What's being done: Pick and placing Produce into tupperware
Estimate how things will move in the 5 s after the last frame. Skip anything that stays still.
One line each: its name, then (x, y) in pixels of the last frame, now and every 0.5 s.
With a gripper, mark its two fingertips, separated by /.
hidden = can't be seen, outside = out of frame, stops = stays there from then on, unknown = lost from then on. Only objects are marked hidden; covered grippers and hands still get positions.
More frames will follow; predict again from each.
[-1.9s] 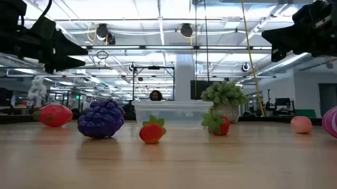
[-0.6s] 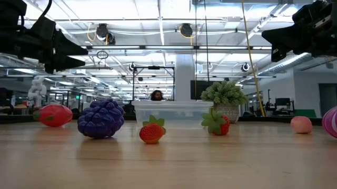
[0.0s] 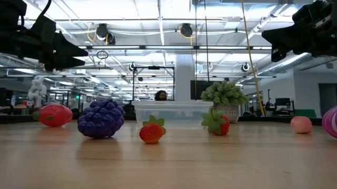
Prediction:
robot's left gripper: (86, 63)/(89, 55) (86, 61)/(89, 55) (88, 49)/(89, 32) outside outside (87, 17)/(98, 13) (93, 31)/(104, 30) (101, 33)/(109, 33) (101, 37)/(111, 32) (71, 64)/(83, 66) (67, 72)/(76, 77)
robot's right gripper: (264, 41)/(264, 41) (265, 36)/(265, 36) (276, 2)/(276, 2) outside outside (258, 16)/(258, 16) (253, 27)/(253, 27) (248, 24)/(248, 24) stops

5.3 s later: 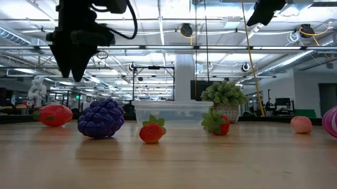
red toy dragon fruit: (54, 115) (56, 115) (59, 115) (61, 115) (62, 115) (63, 115) (67, 111) (99, 86) (152, 62) (162, 84) (160, 99)
robot's left gripper: (64, 77)/(75, 82) (50, 101)/(62, 108) (52, 112)/(65, 118) (61, 115)/(75, 121) (61, 115)/(74, 121) (63, 116)/(72, 120) (63, 115)/(73, 119) (101, 86)/(111, 84) (154, 67)/(163, 60) (160, 88)/(170, 83) (159, 103)/(168, 100)
robot's right gripper: (248, 24)/(248, 24) (246, 23)/(246, 23) (244, 21)/(244, 21) (244, 21)/(244, 21) (244, 21)/(244, 21) (244, 21)/(244, 21) (240, 18)/(240, 18) stops

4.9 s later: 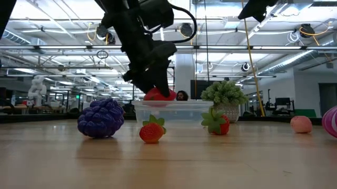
red toy dragon fruit: (160, 97) (160, 105) (162, 108) (164, 110) (166, 114) (162, 114) stops
robot's left gripper: (159, 101)/(169, 98) (160, 107)/(170, 104) (161, 110)/(171, 107) (161, 110)/(172, 107) (162, 98)/(175, 92) (128, 54)/(134, 44) (95, 88)/(99, 91) (89, 105)/(92, 112) (93, 107)/(96, 113) (92, 110)/(97, 115) (92, 124)/(97, 129)
robot's right gripper: (239, 17)/(239, 17) (238, 17)/(238, 17) (238, 17)/(238, 17) (238, 17)/(238, 17) (238, 17)/(238, 17) (238, 17)/(238, 17) (237, 10)/(237, 10) (237, 9)/(237, 9) (237, 9)/(237, 9) (237, 9)/(237, 9) (233, 6)/(233, 6)

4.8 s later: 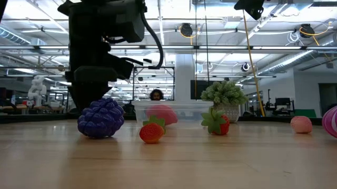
small pink toy peach: hidden hidden hidden hidden (137, 62) (176, 74) (184, 93) (185, 102) (186, 108) (187, 113) (189, 119)
robot's left gripper: (86, 121)/(91, 127) (95, 125)/(98, 128) (93, 126)/(95, 128) (85, 108)/(86, 110) (145, 55)/(148, 54) (178, 79)/(182, 78) (186, 97)/(189, 97) (186, 106)/(190, 106) (186, 114)/(190, 114) (186, 112)/(193, 112) (175, 74)/(181, 72)
robot's right gripper: (235, 8)/(235, 8) (233, 5)/(233, 5) (233, 5)/(233, 5) (233, 5)/(233, 5) (233, 5)/(233, 5) (243, 9)/(243, 9) stops

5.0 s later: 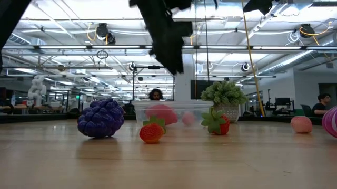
robot's left gripper: (175, 74)/(181, 72) (141, 38)/(151, 30) (152, 22)/(161, 10) (166, 15)/(176, 2) (112, 58)/(129, 54) (109, 73)/(125, 71) (106, 72)/(123, 70) (93, 70)/(124, 67) (98, 87)/(130, 85) (91, 114)/(122, 117) (86, 124)/(118, 129)

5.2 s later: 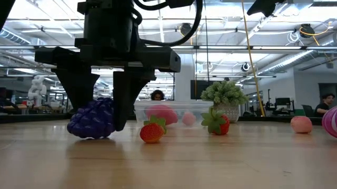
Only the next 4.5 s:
purple toy grapes: (94, 119) (105, 94) (117, 69) (169, 58) (188, 74) (188, 91) (188, 99) (186, 100) (186, 103) (187, 109)
robot's left gripper: (86, 124)/(118, 129) (81, 123)/(113, 128) (102, 85)/(132, 83) (167, 67)/(187, 58) (182, 78)/(199, 71) (183, 100)/(202, 94) (180, 107)/(199, 102) (180, 106)/(199, 102) (180, 111)/(199, 108) (182, 113)/(200, 110)

